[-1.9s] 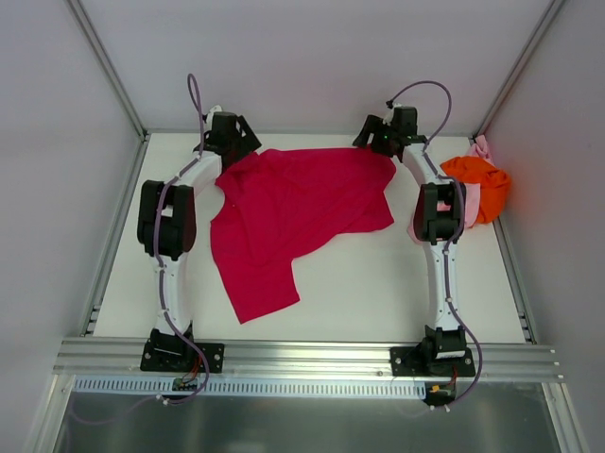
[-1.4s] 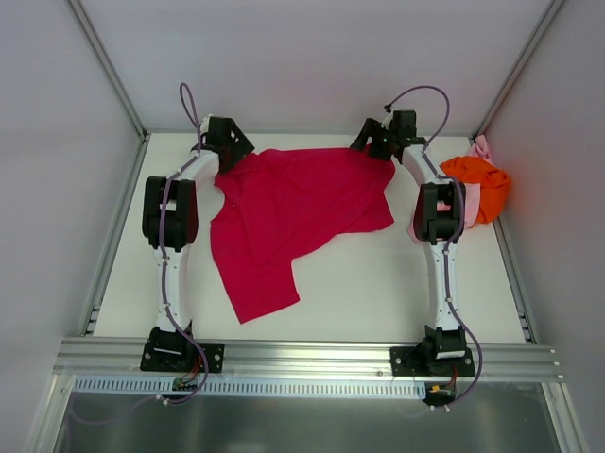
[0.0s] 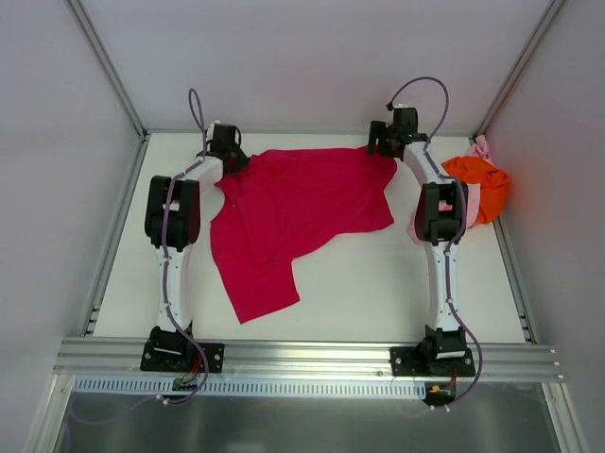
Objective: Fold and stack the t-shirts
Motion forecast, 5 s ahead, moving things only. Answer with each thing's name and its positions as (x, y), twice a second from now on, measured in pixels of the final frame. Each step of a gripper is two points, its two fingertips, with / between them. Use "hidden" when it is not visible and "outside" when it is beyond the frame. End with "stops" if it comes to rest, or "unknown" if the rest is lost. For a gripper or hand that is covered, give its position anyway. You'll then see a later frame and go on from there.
left gripper: (240, 169)/(250, 161) (243, 169)/(250, 162) (245, 170)/(251, 163) (246, 170)/(253, 164) (247, 170)/(253, 165) (248, 171)/(253, 166) (249, 175)/(260, 167) (250, 175)/(266, 163) (250, 167)/(272, 151) (244, 185)/(267, 168) (254, 197)/(277, 177)
right gripper: (370, 154)/(387, 157) (369, 146)/(387, 148) (362, 144)/(383, 149) (365, 148)/(389, 157) (370, 151)/(392, 162) (375, 156)/(385, 162) (366, 161)/(384, 166) (355, 168)/(376, 169) (360, 166)/(379, 166) (347, 225)/(370, 224) (342, 224)/(365, 223)

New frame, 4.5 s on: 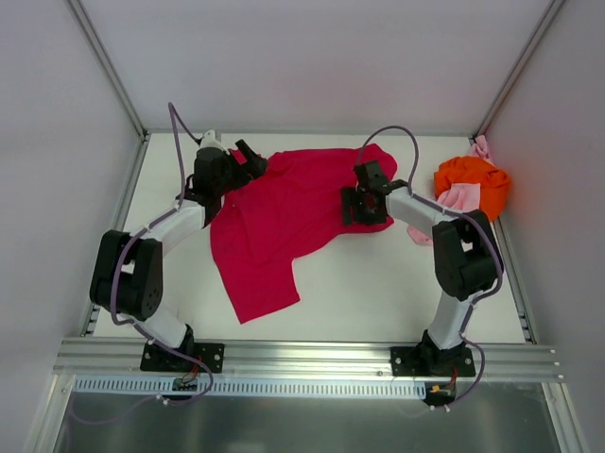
crimson t-shirt: (289, 211) (289, 211) (289, 211) (290, 215) (292, 220) (293, 226) (294, 232) stops
left gripper: (244, 184)/(267, 168) (253, 196)/(277, 176) (257, 211)/(278, 192) (259, 221)/(279, 200) (263, 223)/(283, 202) (272, 208)/(293, 191) (280, 193)/(302, 180) (267, 166)/(292, 154) (255, 167)/(281, 157) (250, 169)/(274, 158) (246, 171)/(270, 159)
right gripper: (347, 226)/(371, 225) (342, 224)/(365, 223) (334, 222)/(358, 219) (330, 230)/(358, 227) (328, 234)/(358, 232) (320, 215)/(348, 216) (314, 196)/(341, 199) (364, 156)/(395, 164) (372, 168)/(404, 173) (376, 170)/(406, 177) (373, 173)/(402, 180)

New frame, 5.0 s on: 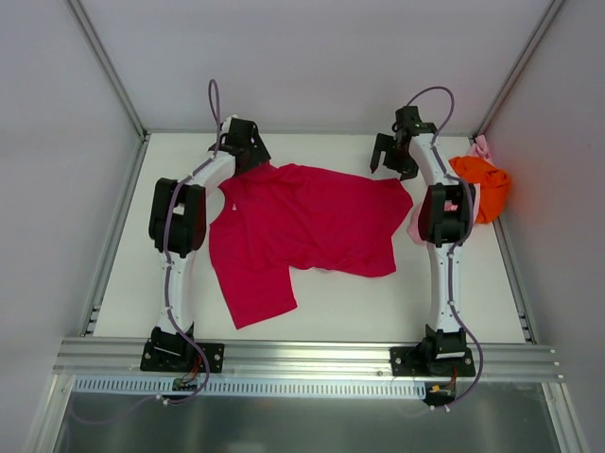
left gripper: (246, 171)/(270, 159) (247, 172)/(265, 162) (251, 169)/(263, 161) (243, 173)/(268, 158) (244, 175)/(266, 161) (248, 176)/(258, 171) (250, 170)/(257, 163) (253, 169)/(259, 163) (248, 169)/(254, 164) (247, 177)/(253, 172) (248, 198)/(253, 192)
right gripper: (372, 173)/(402, 180) (378, 178)/(397, 182) (385, 181)/(390, 182) (383, 181)/(388, 182) (383, 181)/(388, 182) (383, 181)/(388, 182) (380, 179)/(385, 180) (385, 161)/(391, 163) (384, 159)/(390, 162) (384, 166)/(390, 169) (385, 174)/(391, 177)

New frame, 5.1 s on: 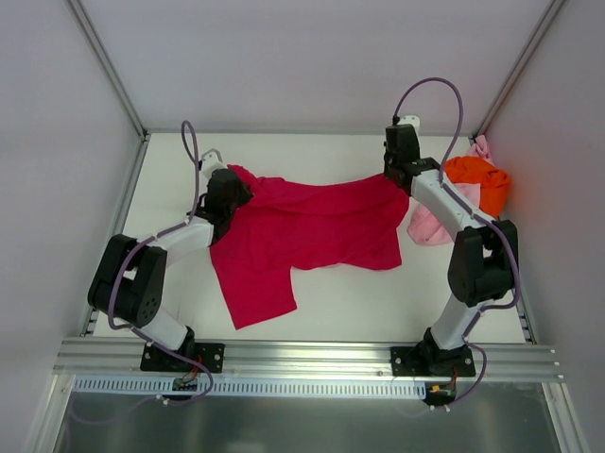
left gripper: (248, 201)/(253, 195) (242, 212)/(248, 207) (237, 218)/(243, 212) (233, 217)/(239, 211) (227, 212)/(234, 205) (224, 209)/(232, 202) (223, 213)/(230, 205) (221, 215)/(233, 203) (219, 213)/(239, 195) (229, 212)/(252, 196) (236, 215)/(258, 201)
right gripper: (386, 176)/(391, 178) (387, 186)/(393, 189) (393, 197)/(398, 199) (396, 201)/(402, 203) (399, 200)/(405, 202) (400, 201)/(407, 203) (401, 202)/(409, 205) (399, 198)/(412, 203) (393, 191)/(414, 199) (390, 186)/(414, 195) (395, 183)/(419, 191)

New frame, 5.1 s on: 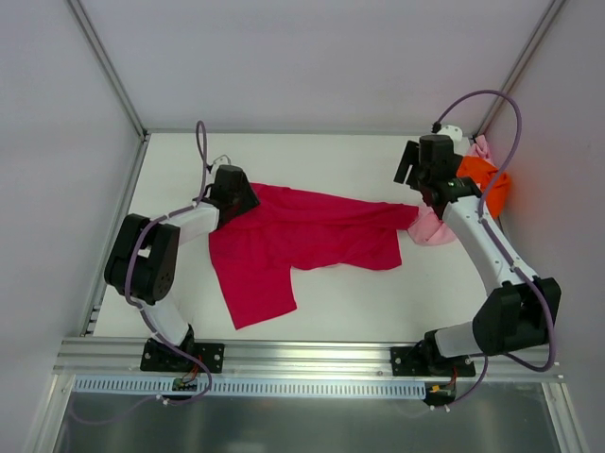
left gripper: (237, 215)/(260, 202) (245, 233)/(268, 221) (255, 236)/(276, 226) (255, 235)/(276, 224) (242, 249)/(263, 236) (239, 268)/(260, 254) (242, 287)/(262, 274) (245, 302)/(266, 289) (250, 318)/(272, 306) (254, 323)/(275, 313) (259, 323)/(281, 312)
right gripper: (396, 182)/(420, 191) (393, 182)/(417, 191) (390, 184)/(414, 192) (389, 186)/(412, 193) (386, 187)/(409, 195) (375, 209)/(397, 215) (375, 242)/(396, 250) (384, 253)/(404, 266) (383, 257)/(403, 270) (381, 258)/(402, 272) (379, 261)/(400, 274)

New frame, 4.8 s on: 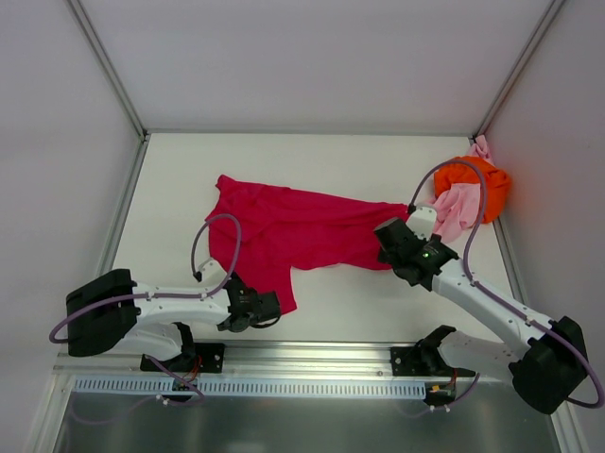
crimson t-shirt: (288, 242) (288, 242) (288, 242) (288, 242) (288, 241) (289, 239) (292, 233) (295, 224) (302, 216) (309, 213) (312, 215)
left gripper: (259, 323)/(280, 312) (260, 323)/(282, 311) (261, 322)/(282, 311) (259, 322)/(280, 311) (261, 320)/(277, 312) (274, 314)/(280, 310) (292, 304)/(298, 299) (302, 276)/(308, 270) (296, 228)/(302, 222) (281, 199)/(288, 193) (257, 184)/(264, 179)
right gripper: (379, 260)/(400, 274) (380, 261)/(401, 276) (373, 263)/(396, 275) (365, 260)/(390, 271) (365, 258)/(385, 267) (372, 254)/(379, 259) (374, 241)/(381, 246) (375, 217)/(382, 221) (379, 206)/(386, 210) (389, 219)/(396, 222) (399, 224)/(406, 229)

